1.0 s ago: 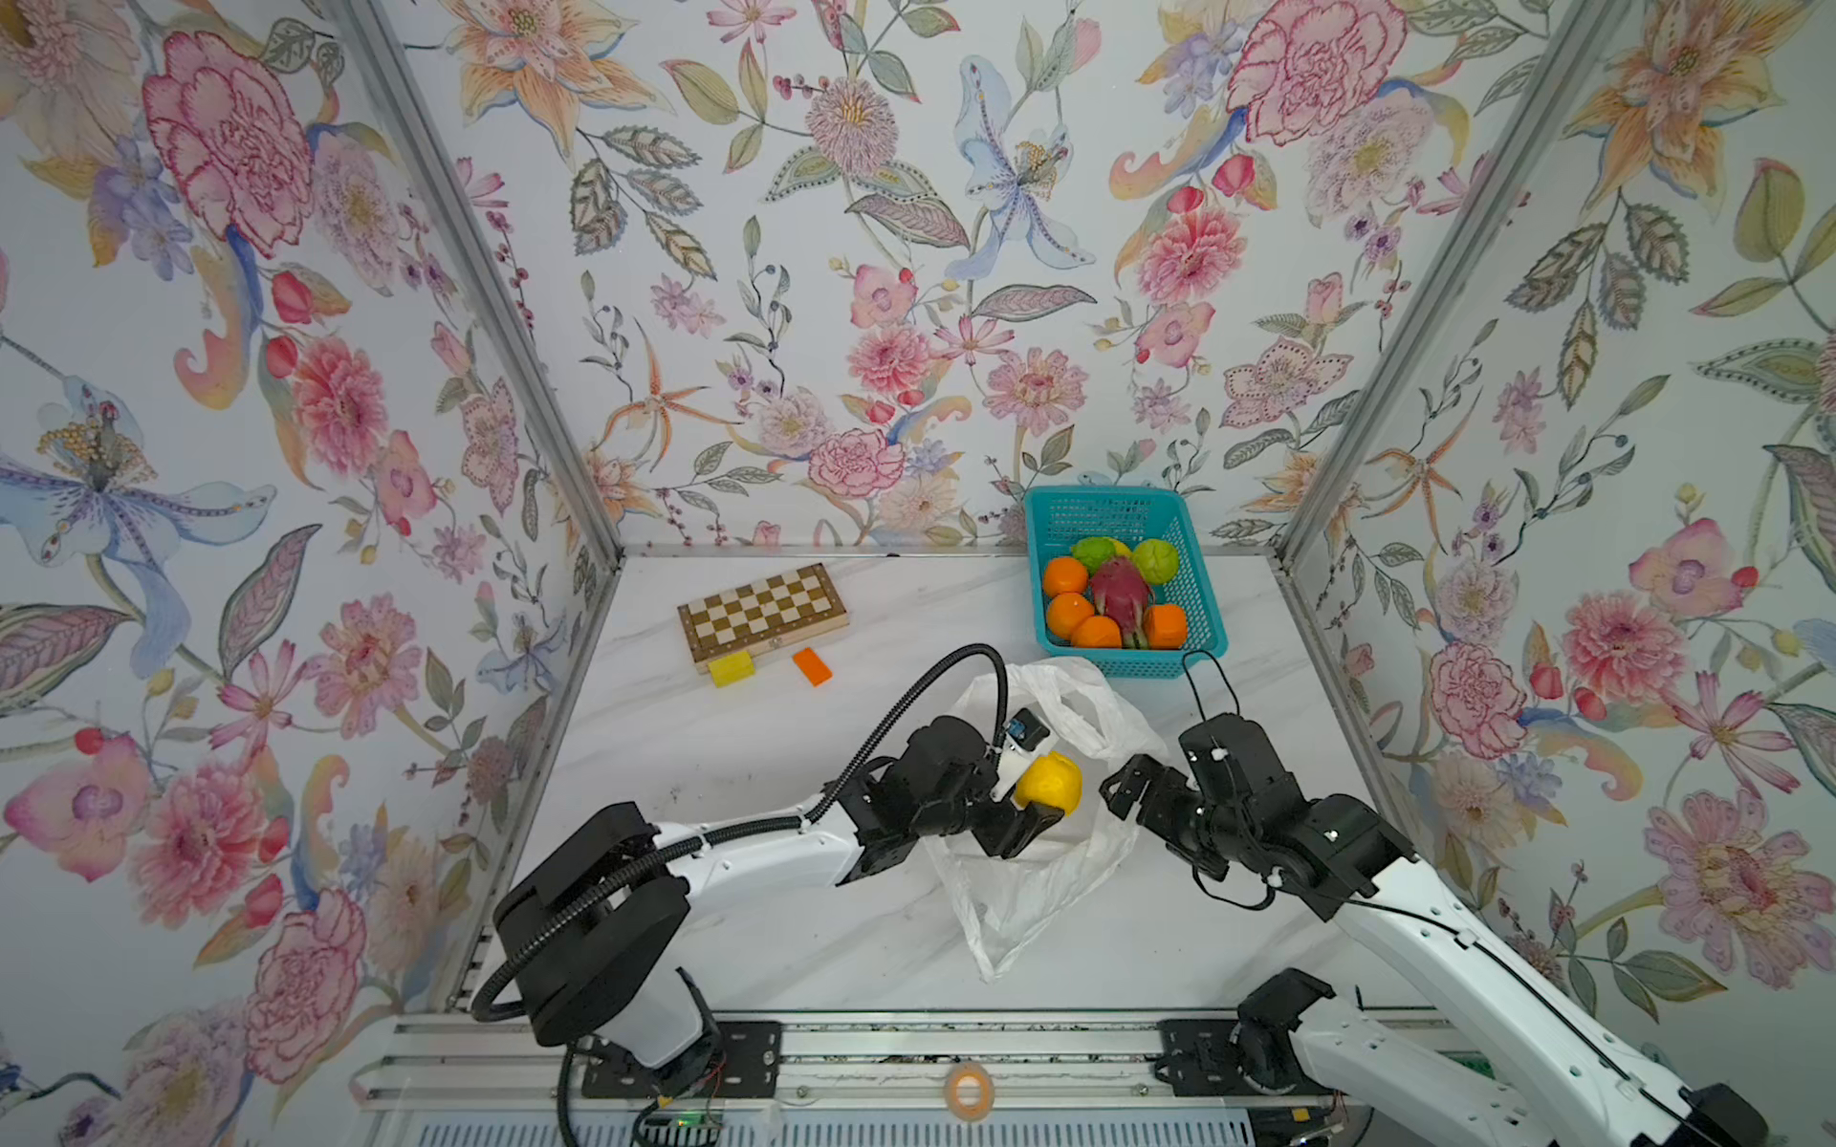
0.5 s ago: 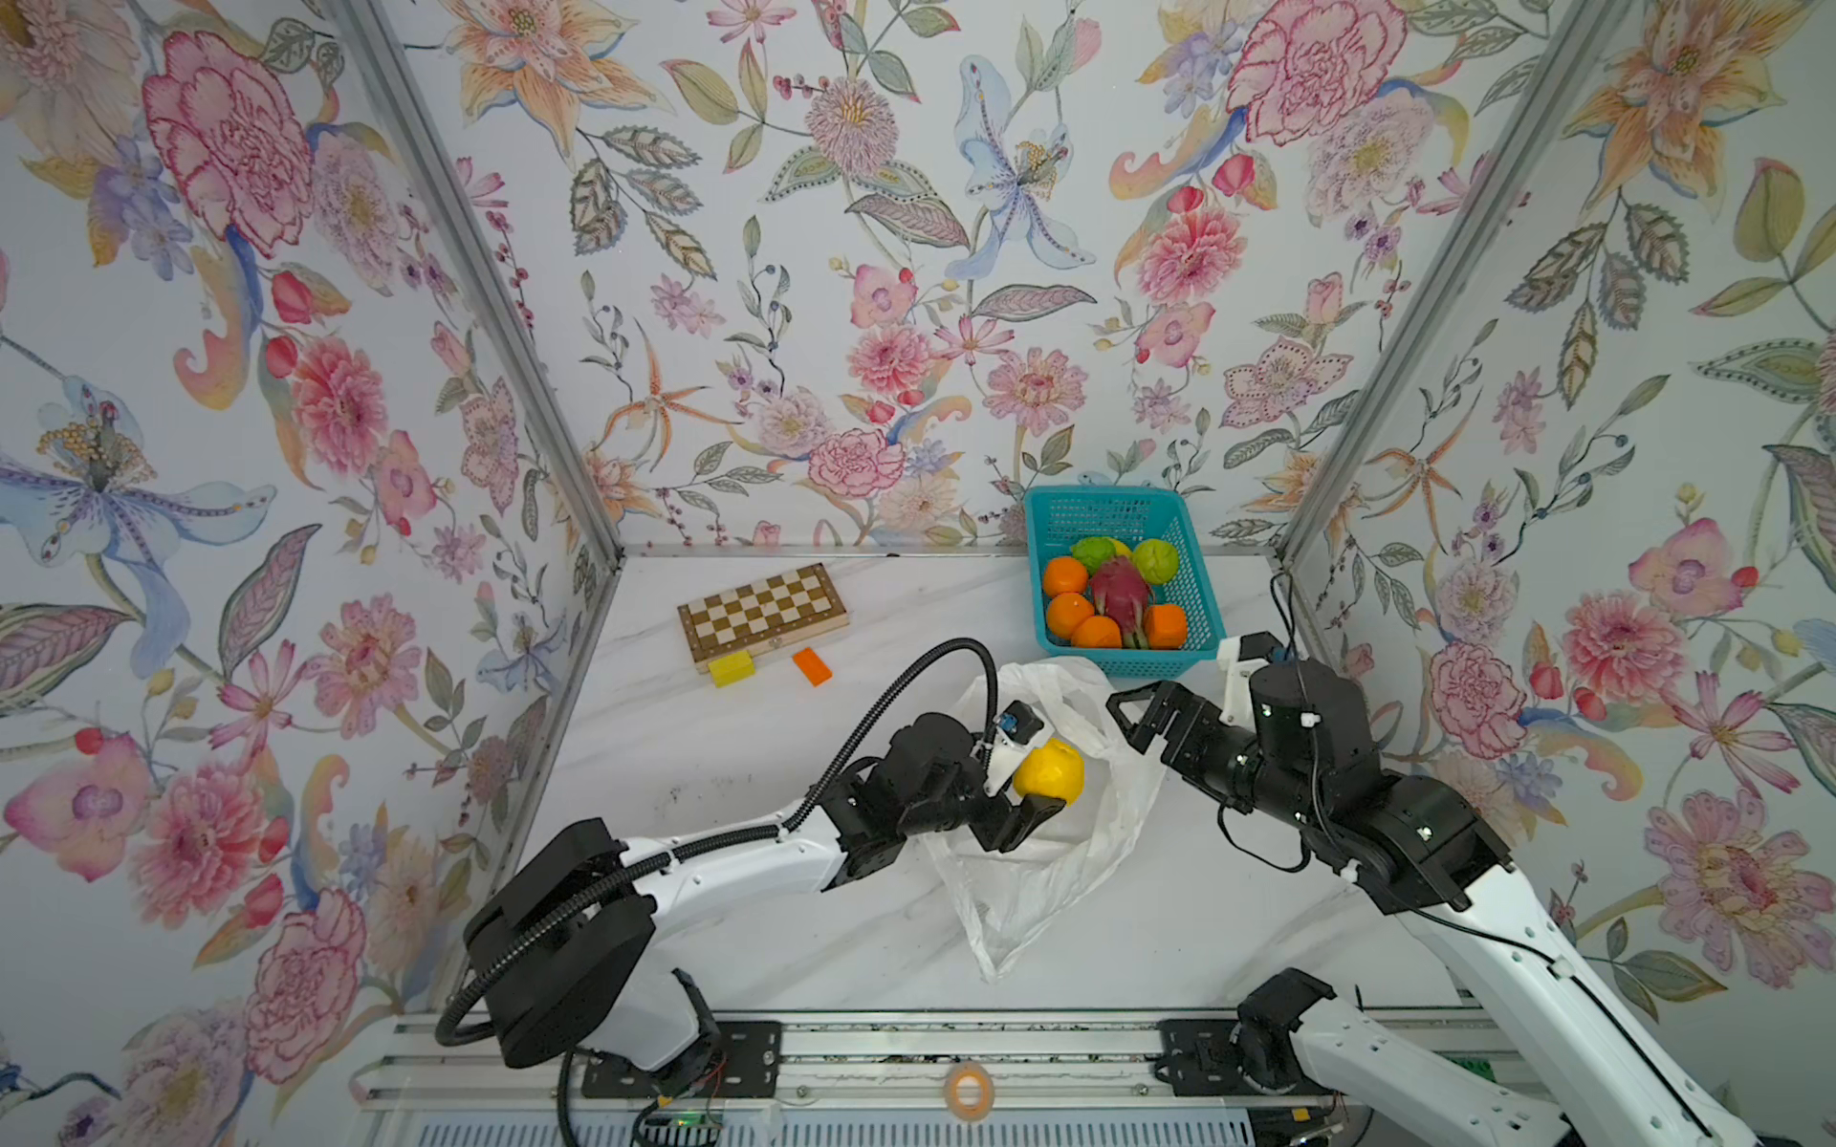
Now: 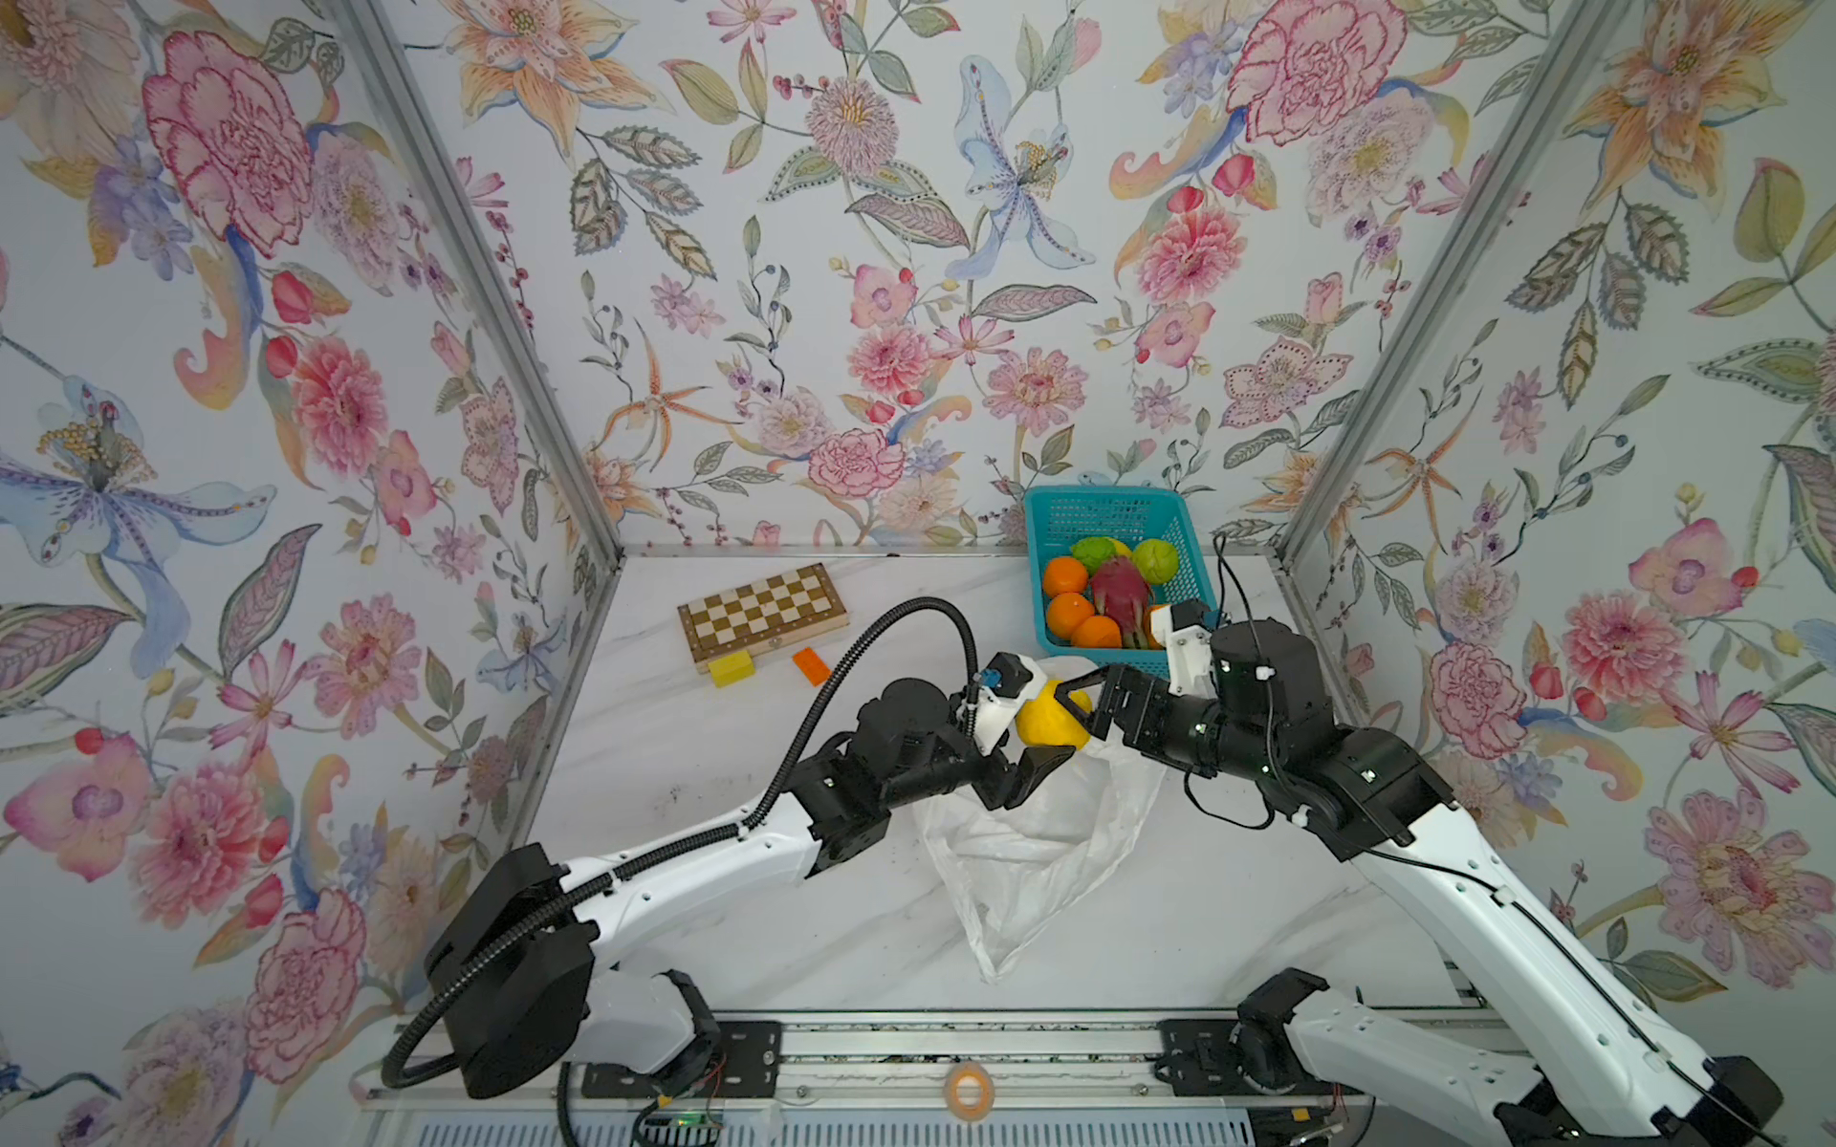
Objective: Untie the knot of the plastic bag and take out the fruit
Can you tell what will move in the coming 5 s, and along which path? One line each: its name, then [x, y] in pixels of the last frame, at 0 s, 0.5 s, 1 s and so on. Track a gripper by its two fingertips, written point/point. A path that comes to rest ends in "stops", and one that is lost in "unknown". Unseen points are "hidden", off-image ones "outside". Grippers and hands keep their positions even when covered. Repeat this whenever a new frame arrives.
yellow round fruit: [1053, 717] [1070, 666] [1088, 615] [1099, 556] [1086, 534] [1075, 517] [1062, 520] [1056, 526] [1058, 540] stops
robot's left gripper: [1035, 704]/[1071, 749] [1043, 689]/[1079, 735] [1015, 668]/[1071, 734] [966, 638]/[1034, 691] [936, 617]/[1004, 637] [955, 584]/[1023, 603] [956, 578]/[1024, 595] [940, 567]/[1011, 582] [932, 559]/[1003, 575] [839, 593]/[915, 612] [735, 673]/[814, 677]
robot's right gripper: [1059, 691]/[1111, 713] [1047, 684]/[1079, 694] [1070, 633]/[1102, 646] [1096, 535]/[1126, 555] [1083, 511]/[1112, 532] [1073, 487]/[1099, 507] [1060, 499]/[1083, 517] [1047, 500]/[1078, 525] [1085, 441]/[1125, 470] [1146, 469]/[1204, 496] [1236, 693]/[1306, 730]

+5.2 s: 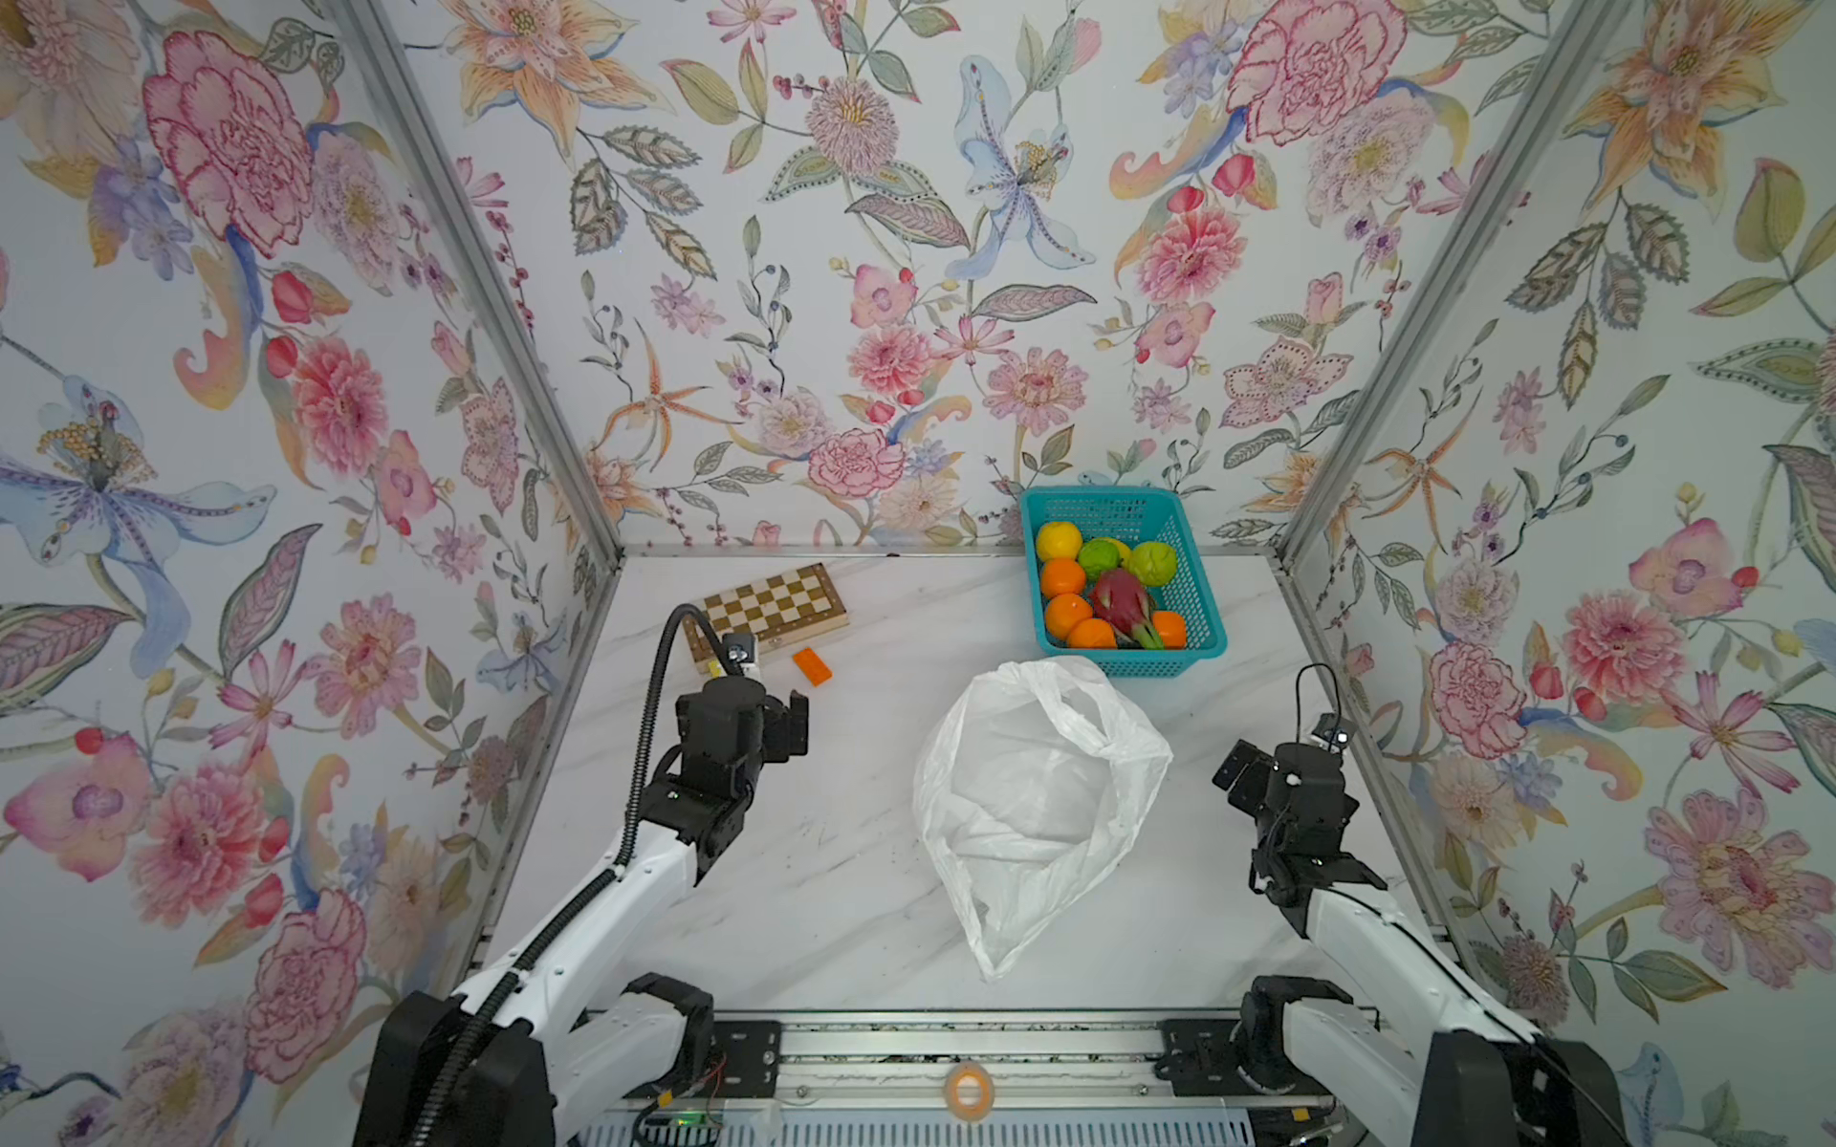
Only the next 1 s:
robot's left gripper: [714, 695]/[793, 697] [680, 725]/[754, 721] [666, 715]/[738, 708]
robot's right gripper: [1245, 744]/[1315, 782] [1205, 702]/[1271, 718] [1205, 699]/[1274, 714]

